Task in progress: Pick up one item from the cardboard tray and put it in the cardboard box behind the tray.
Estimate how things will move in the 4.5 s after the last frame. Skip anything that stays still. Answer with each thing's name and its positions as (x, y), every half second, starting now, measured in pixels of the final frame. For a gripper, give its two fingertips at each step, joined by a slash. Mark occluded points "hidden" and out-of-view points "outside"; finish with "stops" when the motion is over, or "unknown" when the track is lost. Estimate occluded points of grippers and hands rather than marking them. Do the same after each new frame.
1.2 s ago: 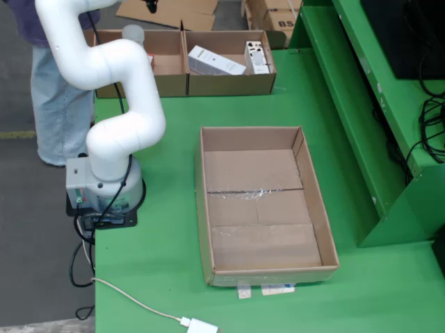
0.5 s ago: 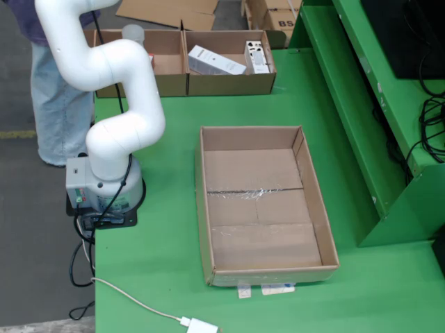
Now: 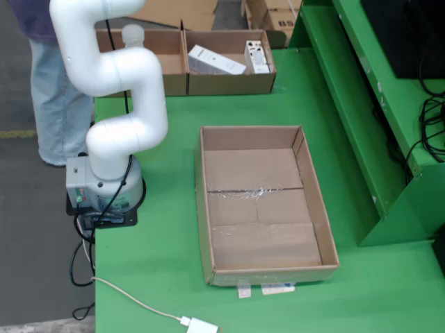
black two-finger gripper: outside (213, 12)/(204, 19) (222, 58)/(211, 62) (234, 56)/(224, 62) (246, 55)/(235, 62) (257, 60)/(244, 67) (267, 82)/(254, 88) (269, 109)/(259, 114) (263, 140)/(255, 142) (250, 170)/(243, 169)

